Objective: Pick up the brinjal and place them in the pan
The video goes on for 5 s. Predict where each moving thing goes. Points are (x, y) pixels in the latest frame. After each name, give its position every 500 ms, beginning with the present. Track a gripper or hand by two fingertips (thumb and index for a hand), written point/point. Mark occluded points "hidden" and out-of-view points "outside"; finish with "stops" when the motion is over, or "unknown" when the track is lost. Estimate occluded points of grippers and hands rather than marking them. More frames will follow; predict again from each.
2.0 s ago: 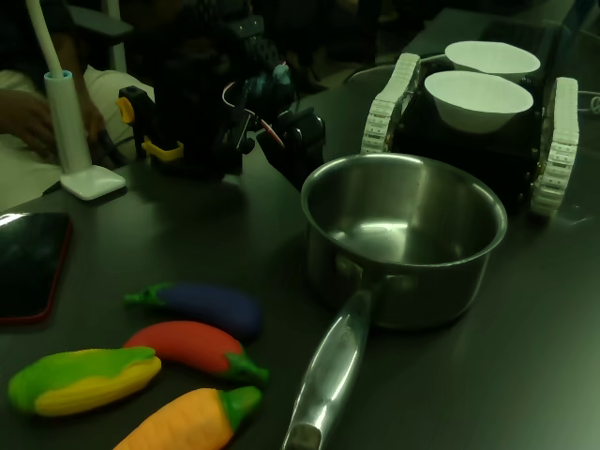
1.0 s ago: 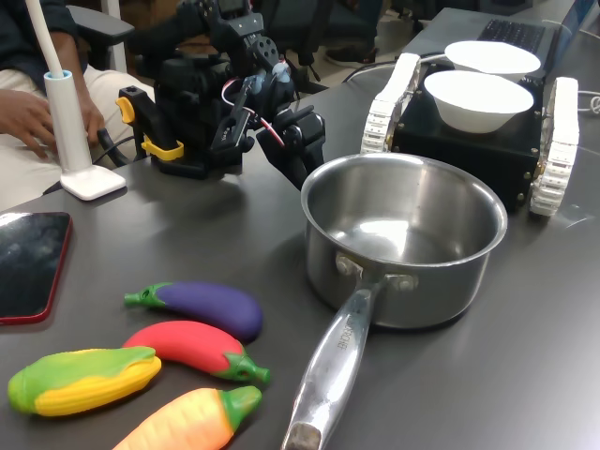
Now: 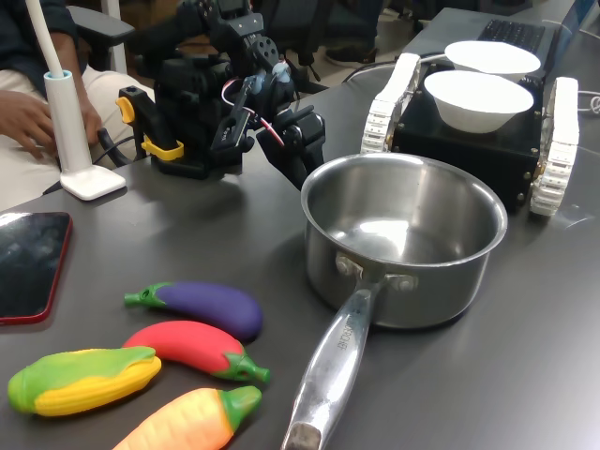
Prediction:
black robot gripper: (313, 199)/(320, 196) (313, 199)/(320, 196) (313, 199)/(320, 196) (311, 191)/(318, 188) (309, 180)/(315, 176) (304, 147)/(309, 145) (289, 109)/(295, 108) (267, 60)/(273, 58) (244, 36)/(250, 34) (203, 52)/(210, 50) (181, 83)/(188, 82)
human hand on the left: (56, 121)/(62, 152) (54, 120)/(58, 152) (39, 114)/(50, 156) (33, 115)/(49, 151) (34, 115)/(50, 150) (39, 114)/(51, 153) (50, 117)/(56, 150) stops
human hand on the right: (66, 127)/(77, 149) (52, 124)/(61, 155) (30, 125)/(34, 161) (26, 125)/(28, 164) (26, 125)/(29, 164) (30, 125)/(34, 162) (46, 122)/(54, 157) (53, 123)/(62, 155) stops

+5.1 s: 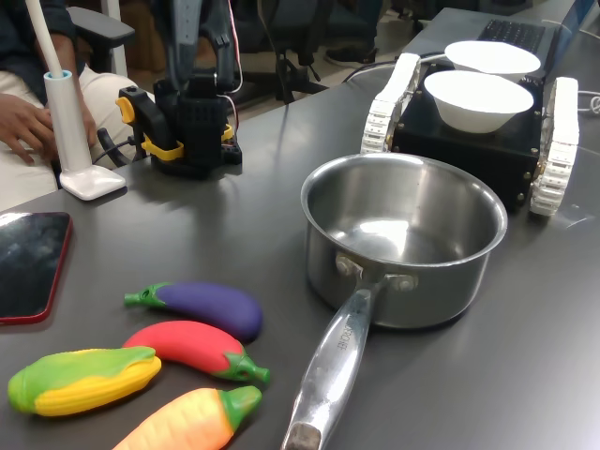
black robot gripper: (178, 90)/(185, 89) (181, 123)/(201, 117) (170, 150)/(210, 144) (159, 178)/(218, 171) (159, 208)/(238, 187) (159, 239)/(257, 204) (170, 262)/(266, 219) (184, 280)/(267, 231) (177, 299)/(256, 247) (161, 317)/(239, 264) (171, 323)/(244, 273)

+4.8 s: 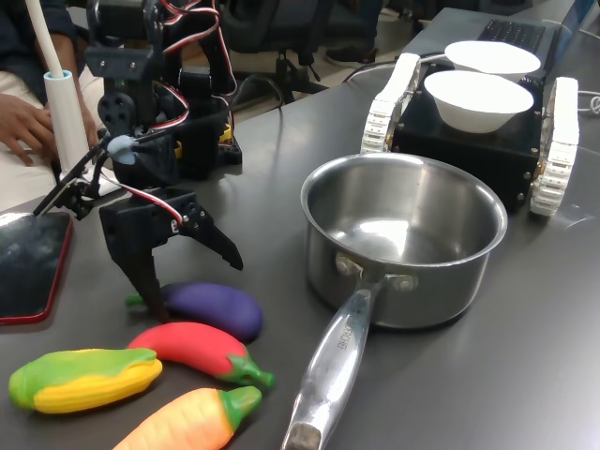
purple toy brinjal: (200, 308) (200, 308) (201, 307) (201, 307) (201, 306) (203, 298) (197, 286) (191, 273) (192, 214) (207, 95) (267, 24)
red toy chili pepper: (201, 352) (211, 356) stops
black robot gripper: (165, 323)/(241, 270) (179, 324)/(248, 277) (188, 322)/(254, 282) (195, 324)/(252, 295) (199, 324)/(249, 298) (208, 319)/(243, 293) (203, 305)/(235, 281) (199, 292)/(227, 270) (183, 221)/(220, 233) (198, 106)/(228, 103) (247, 33)/(268, 25)

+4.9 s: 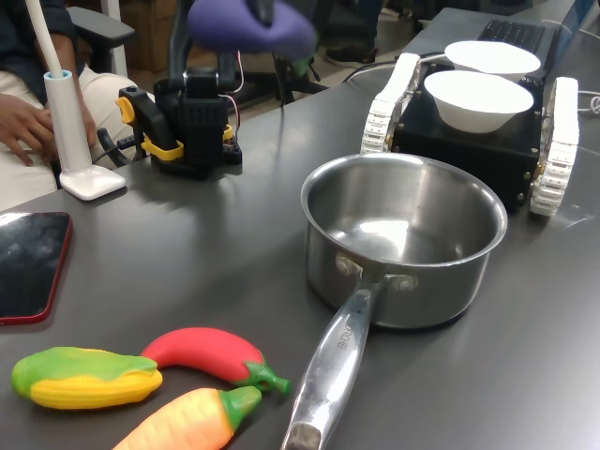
purple toy brinjal: (253, 29) (321, 3) (382, 14) (415, 50) (417, 104) (409, 145) (406, 161) (408, 177) (407, 258) (417, 266) (414, 271)
black robot gripper: (247, 33)/(268, 25) outside (404, 28)/(434, 17) (408, 60)/(438, 50) (410, 116)/(437, 109) (406, 158)/(428, 155) (403, 176)/(427, 169) (404, 178)/(437, 159) (403, 184)/(444, 141) (401, 171)/(436, 118) (400, 143)/(412, 101)

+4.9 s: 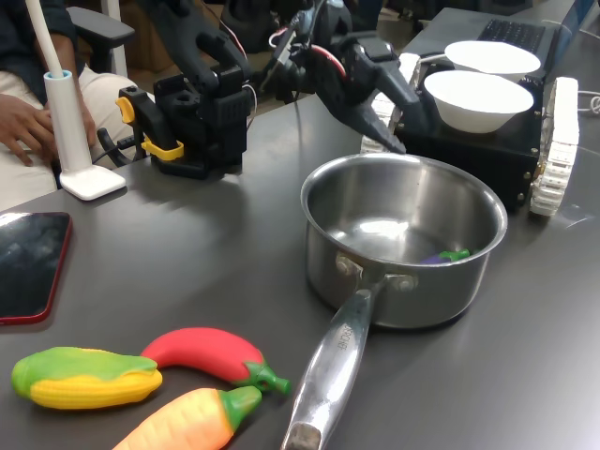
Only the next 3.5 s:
black robot gripper: (404, 152)/(416, 106) (386, 108)/(395, 83) (367, 65)/(373, 61) (343, 91)/(348, 88) (331, 150)/(337, 147) (321, 189)/(327, 185) (317, 193)/(323, 190) (322, 192)/(328, 188)

